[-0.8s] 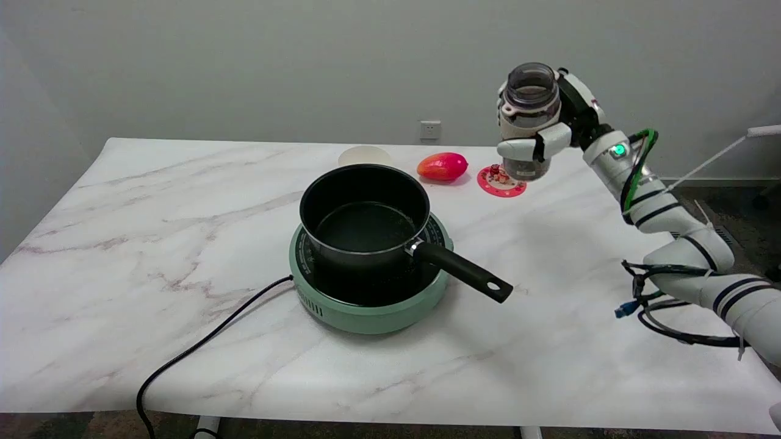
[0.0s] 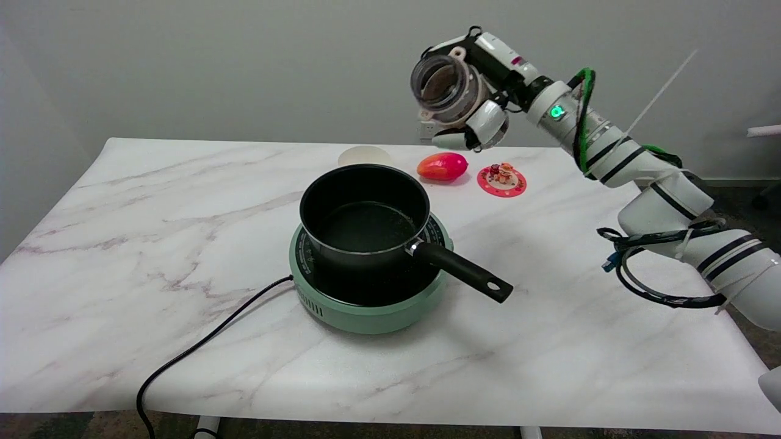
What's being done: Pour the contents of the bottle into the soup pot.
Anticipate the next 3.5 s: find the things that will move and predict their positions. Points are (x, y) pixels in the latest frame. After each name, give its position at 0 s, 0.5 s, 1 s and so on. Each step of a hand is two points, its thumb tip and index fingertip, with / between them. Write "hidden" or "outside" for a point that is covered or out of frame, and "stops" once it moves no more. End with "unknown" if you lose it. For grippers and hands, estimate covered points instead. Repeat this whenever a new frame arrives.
clear plastic bottle: (461, 94) (434, 116) (415, 131) (425, 123) (428, 110) (426, 105) (423, 111) (426, 116)
small brown pellets: hidden hidden hidden hidden hidden (381, 183) (361, 228) (359, 229)
five-fingered robot hand: (436, 139)/(422, 85) (417, 163)/(396, 108) (404, 180)/(375, 126) (415, 172)/(378, 123) (423, 160)/(377, 115) (425, 154)/(373, 114) (425, 159)/(371, 121) (427, 165)/(372, 126)

